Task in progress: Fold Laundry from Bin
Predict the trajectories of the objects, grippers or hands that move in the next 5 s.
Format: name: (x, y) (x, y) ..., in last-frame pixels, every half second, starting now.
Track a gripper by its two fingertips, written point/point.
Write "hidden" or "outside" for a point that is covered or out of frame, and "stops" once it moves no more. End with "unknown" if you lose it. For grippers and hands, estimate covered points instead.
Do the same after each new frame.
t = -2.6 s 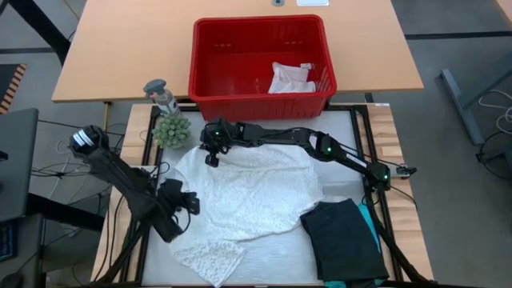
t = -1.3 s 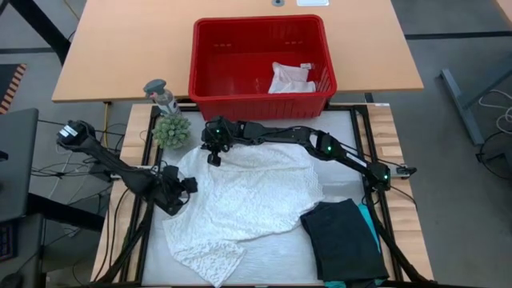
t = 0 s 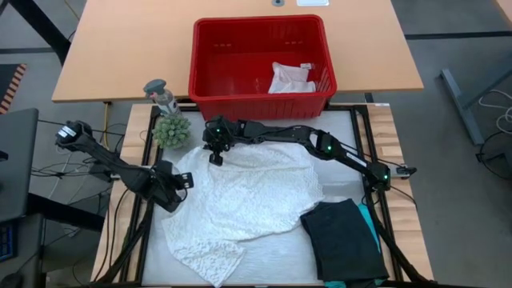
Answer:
white lace shirt: (238, 202) (238, 202) (238, 200) (238, 199) (239, 199) (239, 198) (240, 198) (245, 194) (249, 190) stops
robot's left gripper: (184, 179)/(184, 179) (178, 173)/(178, 173) (182, 173)/(183, 173) (178, 157)/(183, 157) (188, 149)/(194, 149) (203, 149)/(208, 150) (208, 153)/(213, 154) (209, 156)/(214, 158) (208, 151)/(213, 153) (227, 165)/(230, 168) (220, 177)/(223, 180)
robot's right gripper: (204, 148)/(204, 147) (211, 150)/(211, 150) (211, 152)/(211, 152) (214, 152)/(214, 151) (219, 146)/(219, 144) (250, 143)/(248, 134) (282, 149)/(283, 146) (289, 156)/(289, 156) (315, 161)/(316, 160) (271, 131)/(273, 125) (233, 135)/(235, 125)

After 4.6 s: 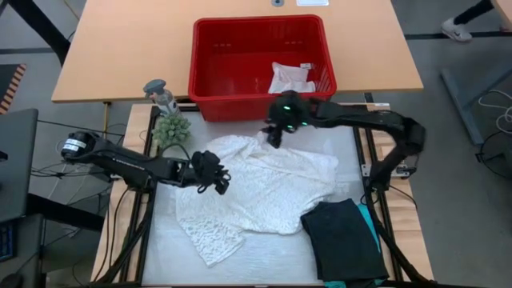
white lace shirt: (250, 189) (250, 189) (250, 189) (250, 188) (248, 189) (246, 194) stops
robot's left gripper: (225, 166)/(229, 170) (219, 180)/(222, 183) (212, 188)/(215, 190) (209, 187)/(212, 189) (216, 198)/(219, 201) (200, 204)/(203, 206) (194, 182)/(198, 183) (201, 170)/(204, 171) (201, 172)/(204, 173) (205, 174)/(208, 175) (205, 176)/(208, 177)
robot's right gripper: (261, 131)/(264, 123) (231, 139)/(232, 129) (228, 146)/(229, 137) (221, 138)/(221, 137) (208, 130)/(208, 129) (205, 136)/(206, 133) (209, 141)/(210, 134) (218, 137)/(220, 129) (224, 134)/(228, 127) (231, 134)/(235, 127) (230, 139)/(233, 133)

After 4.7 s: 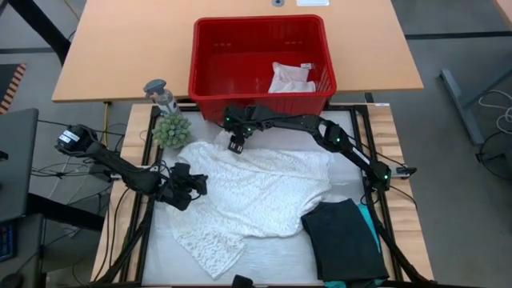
robot's left gripper: (205, 176)/(209, 177) (205, 176)/(208, 177) (205, 175)/(208, 177) (205, 175)/(208, 177) (205, 176)/(208, 177) (204, 192)/(207, 194) (195, 154)/(196, 155) (206, 153)/(209, 154) (205, 153)/(208, 154) (209, 152)/(216, 157) (200, 144)/(210, 148)
robot's right gripper: (233, 140)/(236, 133) (234, 147)/(238, 141) (236, 144)/(236, 144) (225, 139)/(226, 138) (209, 158)/(209, 158) (218, 191)/(217, 187) (231, 168)/(231, 161) (255, 152)/(256, 145) (280, 147)/(280, 143) (294, 155)/(295, 152) (292, 159)/(293, 155)

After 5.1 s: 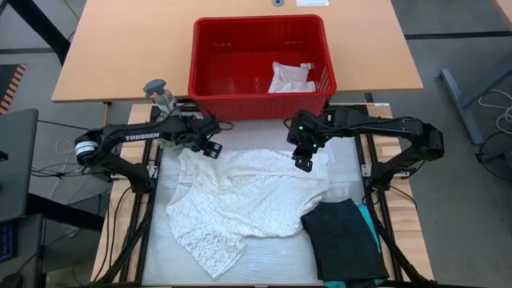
robot's left gripper: (200, 145)/(209, 149) (205, 151)/(211, 154) (208, 152)/(209, 152) (203, 155)/(203, 155) (192, 164)/(192, 164) (193, 168)/(194, 168) (184, 167)/(184, 167) (186, 161)/(190, 163) (201, 143)/(211, 147) (209, 153)/(209, 153) (198, 162)/(198, 162)
robot's right gripper: (292, 160)/(292, 156) (291, 161)/(292, 158) (290, 159)/(291, 155) (273, 162)/(274, 160) (266, 167)/(267, 166) (266, 162)/(266, 160) (272, 159)/(273, 157) stops

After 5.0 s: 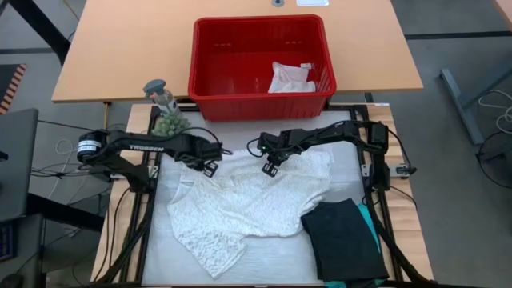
white lace shirt: (243, 199) (248, 193) (253, 187) (255, 185) (255, 185) (252, 190) (249, 192) stops
robot's left gripper: (198, 162)/(198, 162) (195, 152)/(195, 152) (205, 141)/(205, 141) (209, 155)/(209, 155) (190, 178)/(190, 178) (190, 195)/(190, 195) (180, 189)/(180, 189) stops
robot's right gripper: (271, 161)/(272, 159) (284, 155)/(285, 154) (288, 147)/(290, 146) (284, 155)/(285, 153) (269, 162)/(270, 160) (235, 172)/(236, 166) (214, 172)/(215, 164) (202, 164)/(203, 156) (204, 150)/(206, 142) (209, 177)/(209, 169) (208, 170)/(209, 162)

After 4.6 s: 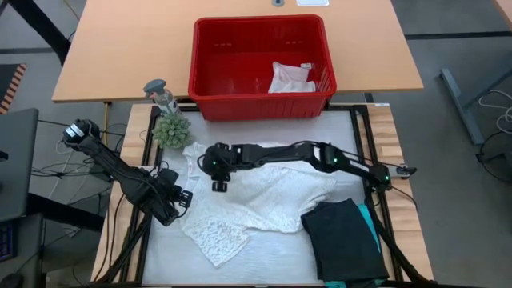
robot's left gripper: (182, 188)/(182, 188) (182, 188)/(182, 188) (182, 188)/(182, 188) (182, 188)/(182, 188) (183, 187)/(183, 187) (183, 180)/(183, 180) (190, 160)/(190, 160) (198, 150)/(198, 150) (196, 155)/(196, 155) (191, 147)/(191, 147) (199, 145)/(199, 145)
robot's right gripper: (209, 175)/(210, 167) (208, 172)/(209, 164) (209, 169)/(210, 162) (213, 175)/(213, 170) (209, 168)/(209, 167) (209, 194)/(209, 194) (210, 198)/(209, 198) (212, 199)/(211, 199) stops

